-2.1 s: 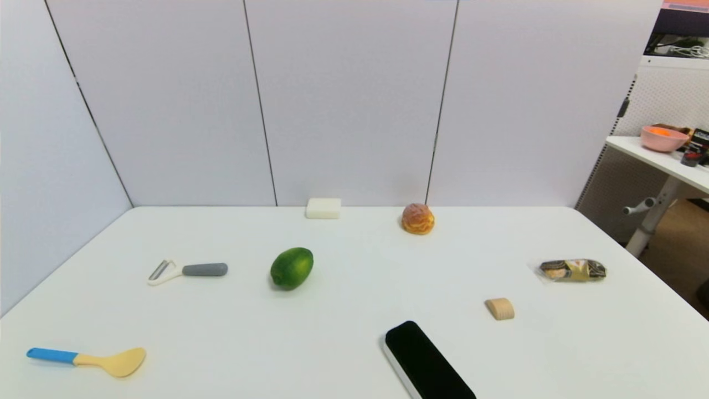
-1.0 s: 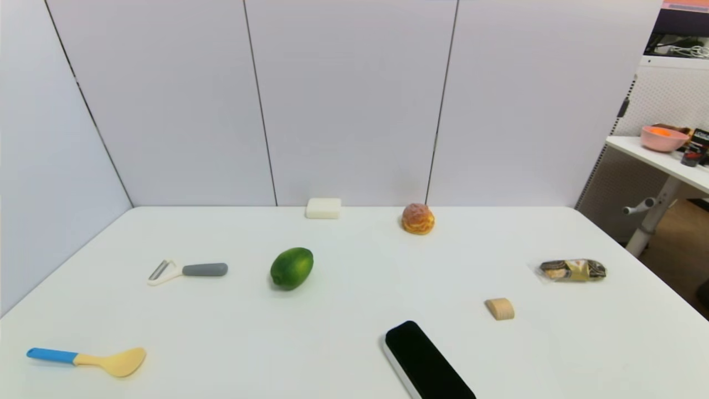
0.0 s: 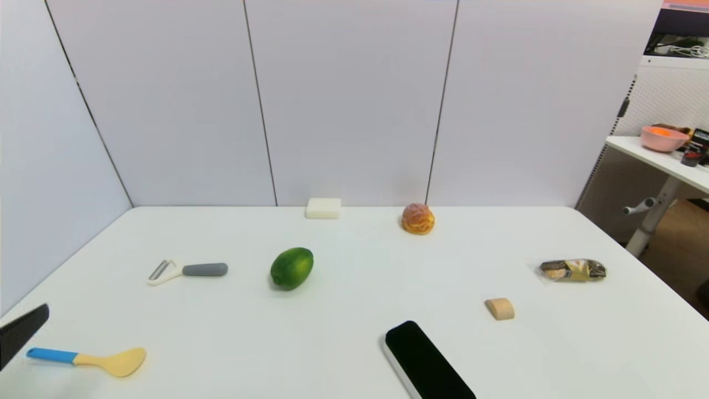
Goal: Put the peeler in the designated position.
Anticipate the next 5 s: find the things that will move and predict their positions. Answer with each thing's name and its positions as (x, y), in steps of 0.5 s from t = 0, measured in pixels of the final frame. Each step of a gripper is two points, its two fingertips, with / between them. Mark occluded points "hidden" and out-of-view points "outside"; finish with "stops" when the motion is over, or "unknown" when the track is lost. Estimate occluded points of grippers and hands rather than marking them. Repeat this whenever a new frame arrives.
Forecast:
robot's left gripper: outside/(31, 316) (78, 181)/(148, 205) (169, 195)/(213, 212) (175, 216)/(222, 223) (167, 209)/(222, 208) (179, 225)/(234, 217) (168, 263)/(223, 240) (161, 265)/(211, 236) (168, 272)/(209, 238) (175, 276)/(213, 240) (177, 281)/(214, 245)

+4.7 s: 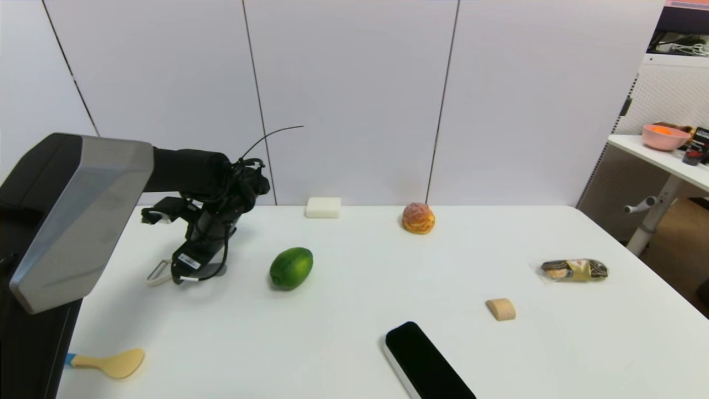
white peeler with gray handle: (189, 270) (189, 270) (189, 270) (189, 270) (189, 270) (191, 269) (193, 264) (195, 244) (217, 202) (319, 196) (405, 201)
robot's left gripper: (176, 279)/(213, 243) (177, 282)/(214, 247) (177, 283)/(216, 248) (173, 285)/(215, 252) (174, 284)/(216, 251) (184, 277)/(208, 257) (194, 269)/(200, 264) (193, 252)/(200, 248) (206, 199)/(214, 198) (307, 179)/(314, 181) (405, 206)/(411, 210)

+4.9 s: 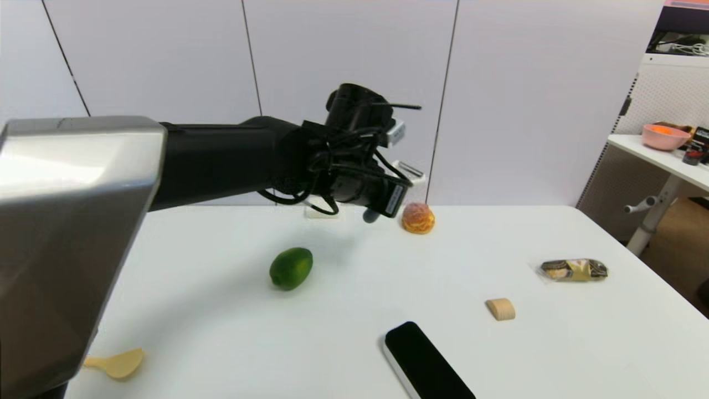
white peeler with gray handle: (393, 192) (436, 227) (480, 261) (470, 269) (456, 263) (441, 268) (436, 265) (433, 266) (429, 270) stops
robot's left gripper: (383, 192)/(389, 195) (457, 231)/(464, 236) (475, 265)/(481, 270) (460, 270)/(465, 275) (448, 264)/(454, 268) (433, 271)/(437, 276) (430, 267)/(434, 272) (425, 260)/(435, 273) (413, 247)/(435, 275) (342, 174)/(374, 205) (182, 135)/(236, 172)

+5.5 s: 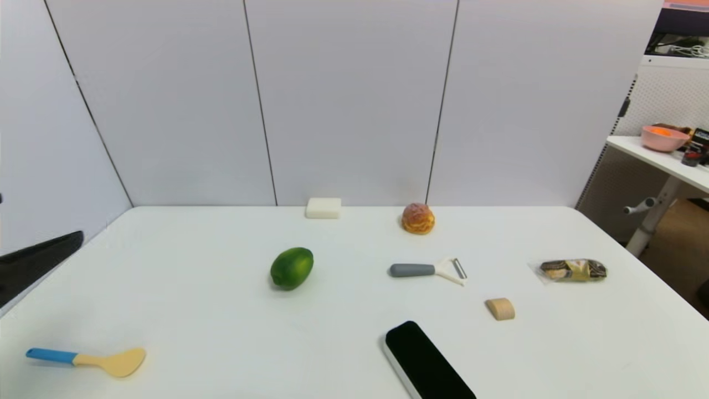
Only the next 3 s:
robot's left gripper: outside/(76, 234) outside outside/(16, 398) outside stops

